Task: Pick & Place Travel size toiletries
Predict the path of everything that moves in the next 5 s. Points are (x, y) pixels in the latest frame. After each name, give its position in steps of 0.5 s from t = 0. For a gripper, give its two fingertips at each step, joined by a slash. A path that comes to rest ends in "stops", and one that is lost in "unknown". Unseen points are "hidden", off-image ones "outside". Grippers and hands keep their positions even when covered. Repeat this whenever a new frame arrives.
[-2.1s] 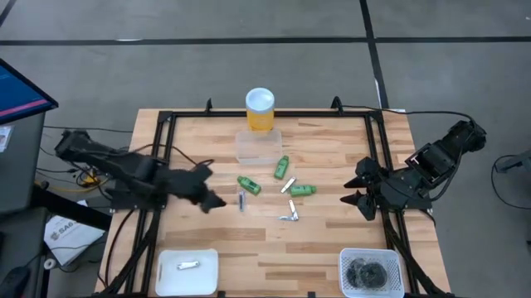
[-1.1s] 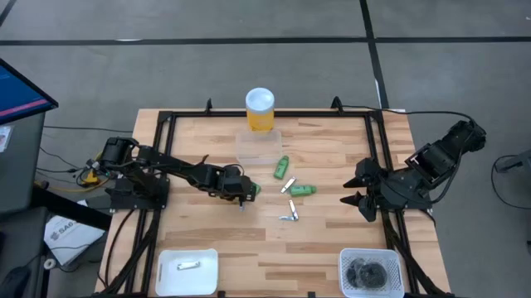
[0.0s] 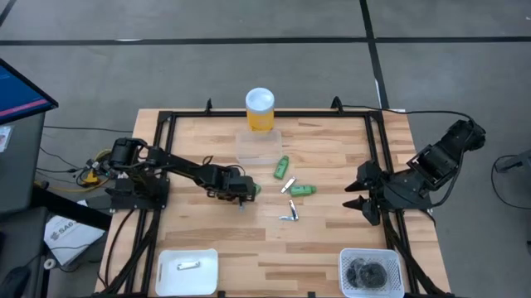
grey metal nail clipper: (241, 201) (234, 201) (231, 201) hidden hidden hidden hidden (182, 261) stops
robot's left gripper: (231, 199)/(240, 200) (233, 199)/(235, 199) (234, 197)/(236, 198) (212, 232)/(212, 233) (190, 262)/(191, 265) (188, 264)/(188, 267) (188, 262)/(188, 269) (200, 238)/(202, 247) (206, 208)/(208, 215) stops
robot's right gripper: (343, 204)/(345, 191) (343, 203)/(345, 190) (342, 201)/(345, 188) (342, 202)/(344, 188) (339, 196)/(342, 183) (337, 193)/(341, 181) (337, 193)/(342, 182) (318, 199)/(326, 189) (300, 212)/(310, 200) (293, 221)/(302, 209) (294, 222)/(301, 213)

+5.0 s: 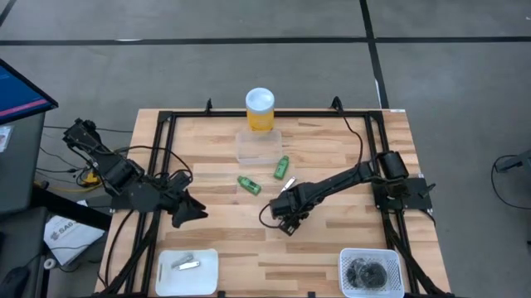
V-shaped silver nail clipper: hidden hidden hidden (267, 187) (261, 180) (260, 177) (260, 176) (260, 175) (256, 176) hidden hidden
robot's left gripper: (206, 208)/(208, 215) (206, 208)/(208, 215) (209, 197)/(212, 204) (226, 173)/(227, 183) (256, 163)/(256, 174) (266, 165)/(266, 176) (266, 167)/(266, 171) (266, 168)/(266, 170) (257, 185)/(257, 187) (207, 253)/(207, 255) (194, 263)/(194, 265)
robot's right gripper: (294, 222)/(301, 213) (296, 219)/(298, 217) (289, 215)/(290, 213) (271, 193)/(272, 191) (266, 189)/(267, 187) (264, 185)/(265, 183) (264, 184)/(264, 182) (264, 184)/(264, 182) (281, 197)/(283, 185) (300, 211)/(303, 200) (299, 211)/(302, 201)

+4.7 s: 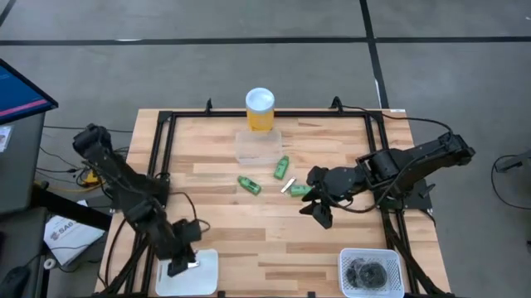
silver nail clipper: (288, 185) (288, 185) (288, 185) (288, 185) (288, 185) hidden hidden hidden hidden hidden (251, 161)
robot's left gripper: (195, 259)/(195, 261) (195, 262)/(195, 265) (195, 261)/(196, 269) (202, 242)/(204, 251) (207, 208)/(208, 214) (210, 211)/(212, 218) (211, 209)/(212, 216) (211, 210)/(213, 216) (211, 210)/(213, 216) (212, 206)/(214, 212) (218, 176)/(221, 186)
robot's right gripper: (300, 211)/(303, 200) (299, 211)/(302, 201) (299, 211)/(302, 201) (289, 185)/(294, 174) (296, 183)/(296, 170) (296, 184)/(290, 172) (297, 185)/(290, 175) (297, 187)/(290, 178) (296, 189)/(292, 183) (281, 182)/(281, 180) (259, 166)/(259, 163)

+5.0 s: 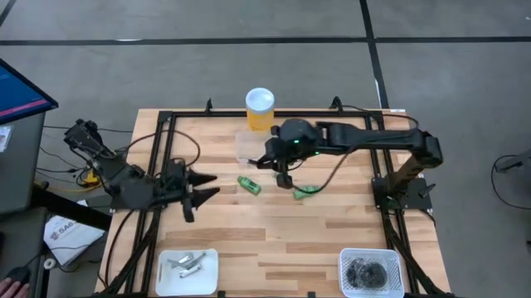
silver nail clipper: (251, 161) (249, 159) (247, 155) (247, 155) (246, 156) (245, 161) (235, 194) (210, 249) (210, 258) (210, 267) (210, 275)
robot's left gripper: (218, 176)/(221, 186) (237, 148)/(242, 164) (250, 148)/(254, 165) (251, 146)/(254, 163) (253, 150)/(253, 157) (253, 154)/(254, 156) (240, 193)/(240, 196) (209, 256)/(209, 259) (201, 267)/(201, 270) (196, 267)/(197, 273) (208, 243)/(210, 252)
robot's right gripper: (259, 166)/(259, 163) (251, 163)/(251, 160) (249, 159)/(249, 156) (249, 160)/(249, 157) (249, 162)/(249, 159) (250, 164)/(249, 159) (289, 169)/(287, 155) (300, 174)/(298, 163) (294, 179)/(292, 168) (295, 179)/(293, 167) (304, 173)/(303, 158)

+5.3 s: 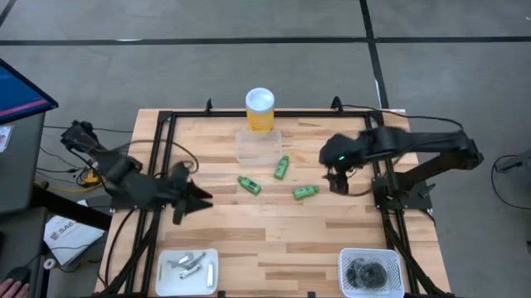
small green bottle: (305, 192) (305, 192) (305, 192) (302, 189) (298, 186) (283, 172) (268, 158) (253, 144) stops
robot's left gripper: (213, 197)/(213, 205) (218, 183)/(218, 196) (219, 185)/(220, 197) (219, 181)/(221, 193) (219, 174)/(221, 185) (235, 165)/(240, 178) (245, 138)/(249, 158) (254, 135)/(255, 157) (255, 131)/(255, 152) (255, 138)/(254, 152) (255, 133)/(254, 149)
robot's right gripper: (322, 175)/(324, 161) (317, 197)/(315, 182) (318, 201)/(314, 188) (315, 195)/(315, 191) (311, 191)/(310, 187) (285, 167)/(285, 162) (263, 155)/(263, 149) (259, 153)/(259, 147) stops

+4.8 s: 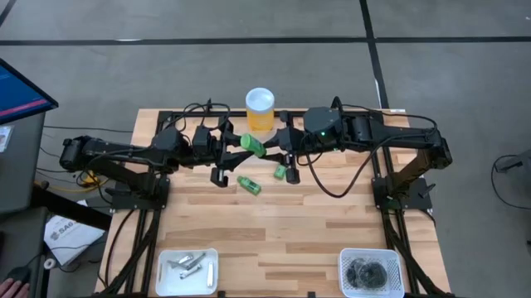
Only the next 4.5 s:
small green bottle: (253, 145) (252, 146) (246, 150) (245, 148) (244, 146) (249, 132) (257, 137) (257, 140) (255, 138) (252, 137)
robot's left gripper: (255, 139)/(254, 149) (255, 126)/(254, 150) (255, 132)/(253, 154) (255, 141)/(254, 151) (253, 137)/(252, 148) (259, 125)/(262, 133) (263, 135)/(267, 141) (259, 136)/(264, 141) (255, 131)/(261, 134) (252, 138)/(259, 139)
robot's right gripper: (259, 157)/(258, 150) (259, 158)/(258, 151) (253, 162)/(253, 156) (253, 162)/(252, 155) (255, 163)/(254, 150) (299, 145)/(300, 127) (308, 149)/(308, 133) (303, 152)/(304, 136) stops

